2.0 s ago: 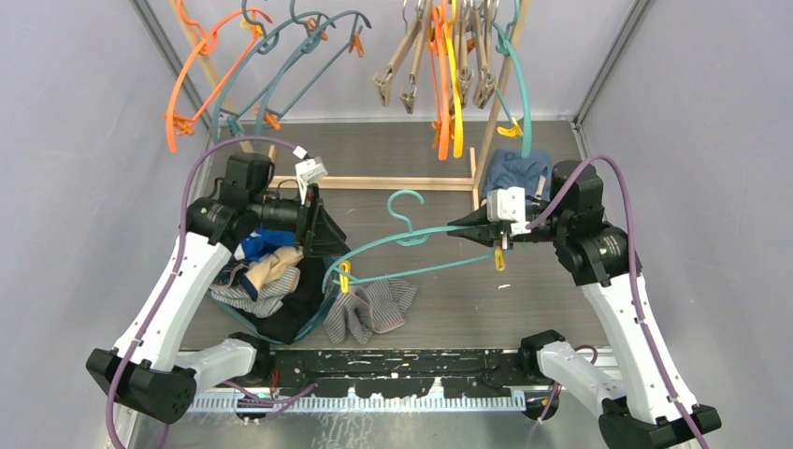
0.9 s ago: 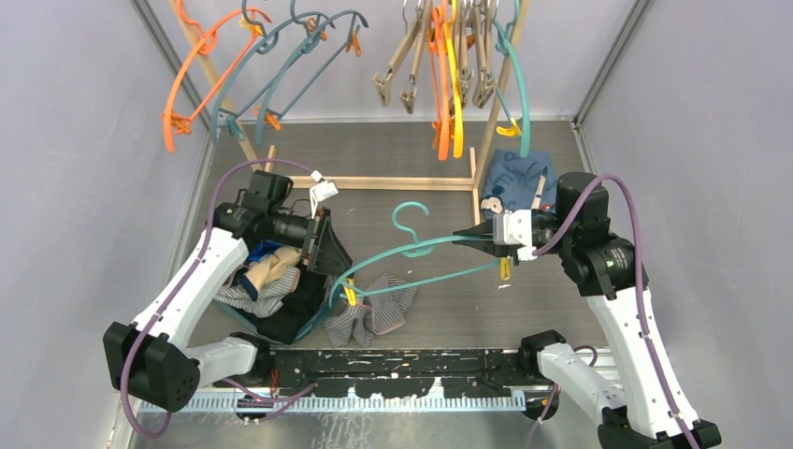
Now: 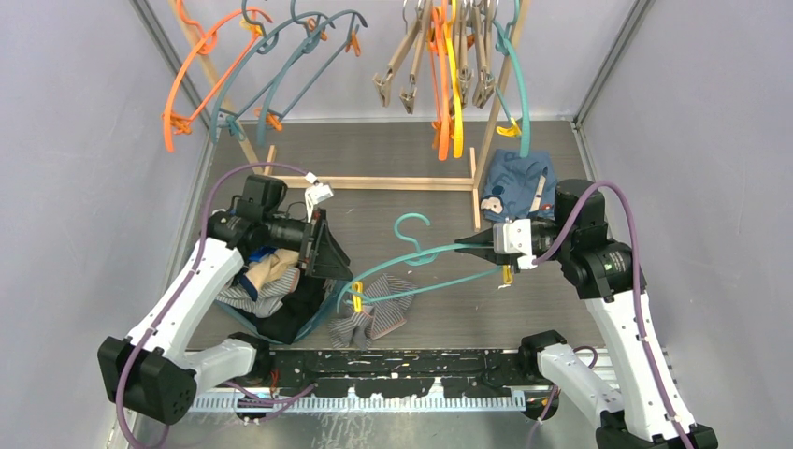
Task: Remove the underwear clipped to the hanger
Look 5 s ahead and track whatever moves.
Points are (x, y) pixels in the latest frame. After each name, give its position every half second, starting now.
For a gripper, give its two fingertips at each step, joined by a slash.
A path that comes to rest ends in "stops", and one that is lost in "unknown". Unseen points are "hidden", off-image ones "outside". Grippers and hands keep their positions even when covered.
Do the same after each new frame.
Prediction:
robot's left gripper: (350, 263)/(353, 275) (353, 262)/(357, 272) (356, 273)/(357, 284) (357, 279)/(358, 287) (358, 284)/(358, 291) (358, 285)/(358, 288) (358, 279)/(358, 288) (356, 288)/(357, 291) (357, 289)/(357, 289) (359, 285)/(358, 285) (358, 282)/(359, 283)
robot's right gripper: (455, 247)/(455, 241) (455, 249)/(455, 244) (455, 249)/(455, 243) (456, 246)/(456, 241) (457, 243)/(457, 238) (458, 241)/(458, 236) (459, 240)/(459, 235) (460, 238)/(460, 233) (466, 235)/(466, 230) stops

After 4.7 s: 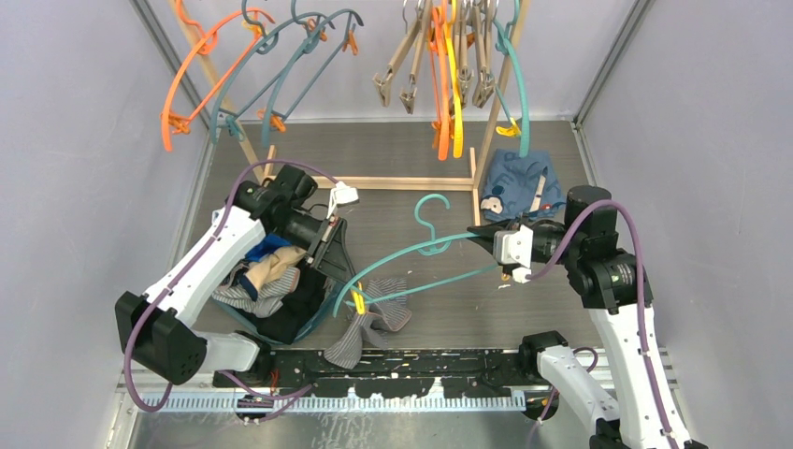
teal hanger with yellow clips: (425, 257) (425, 252) (423, 232) (423, 234) (423, 244) (422, 253) (420, 251) (401, 238) (330, 200) (319, 136) (331, 79)
robot's left gripper: (359, 285)/(359, 285) (359, 281)/(360, 282) (358, 261)/(358, 264) (359, 259)/(360, 265) (339, 235)/(349, 260) (362, 227)/(371, 253) (380, 252)/(382, 258) (367, 252)/(368, 254) (295, 213)/(297, 215) (285, 155)/(288, 157) (306, 94)/(309, 96)
robot's right gripper: (466, 232)/(467, 228) (466, 227)/(466, 222) (465, 205)/(466, 200) (465, 204)/(466, 199) (464, 224)/(464, 219) (460, 226)/(460, 222) (459, 226)/(459, 222) (455, 246)/(456, 213) (454, 258)/(454, 215) (457, 260)/(462, 220) (459, 261)/(467, 222)

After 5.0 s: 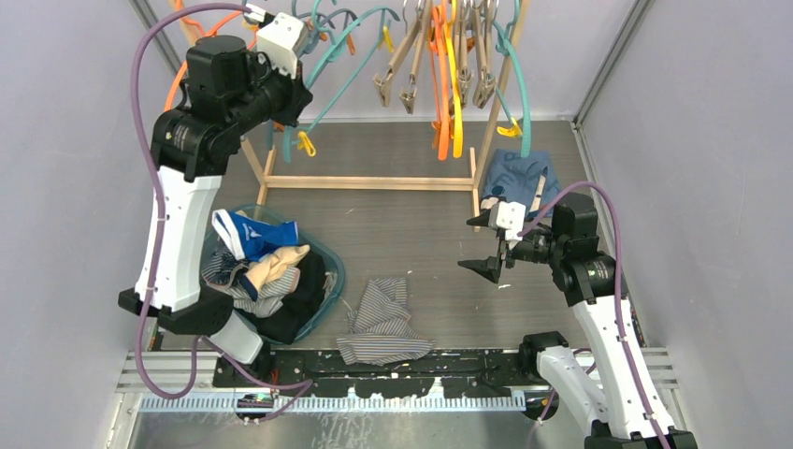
grey striped underwear: (382, 325) (382, 325) (382, 325) (382, 325) (382, 325) (382, 325) (382, 325) (382, 327) (384, 332) (358, 264) (304, 254)
robot's left gripper: (307, 92)/(310, 94) (318, 77)/(321, 78) (316, 82)/(338, 94) (285, 104)/(326, 132) (298, 180)/(326, 217) (330, 241)/(344, 274) (364, 266)/(366, 304) (382, 309)/(373, 346) (382, 330)/(378, 343) (359, 256)/(360, 259) (284, 241)/(285, 244)
robot's right gripper: (459, 261)/(467, 222) (459, 261)/(468, 223) (459, 262)/(467, 225) (456, 260)/(468, 225) (459, 253)/(476, 220) (467, 239)/(491, 209) (469, 236)/(495, 208) stops

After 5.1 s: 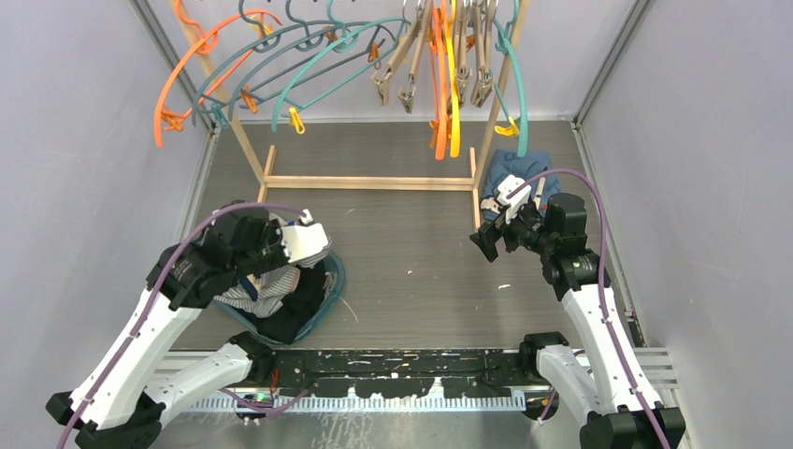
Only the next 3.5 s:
grey striped underwear: (295, 254) (287, 281) (285, 283) (280, 284) stops
robot's left gripper: (279, 244)/(280, 247) (278, 283)/(280, 291) (284, 278)/(296, 311) (274, 237)/(296, 275) (241, 211)/(283, 223) (240, 199)/(281, 200) (251, 203)/(290, 212) (244, 200)/(285, 211)
robot's right gripper: (472, 235)/(498, 208) (471, 236)/(497, 209) (471, 237)/(496, 209) (470, 237)/(495, 210) (492, 206)/(528, 191) (506, 191)/(548, 183) (512, 209)/(554, 196) (513, 211)/(555, 199)

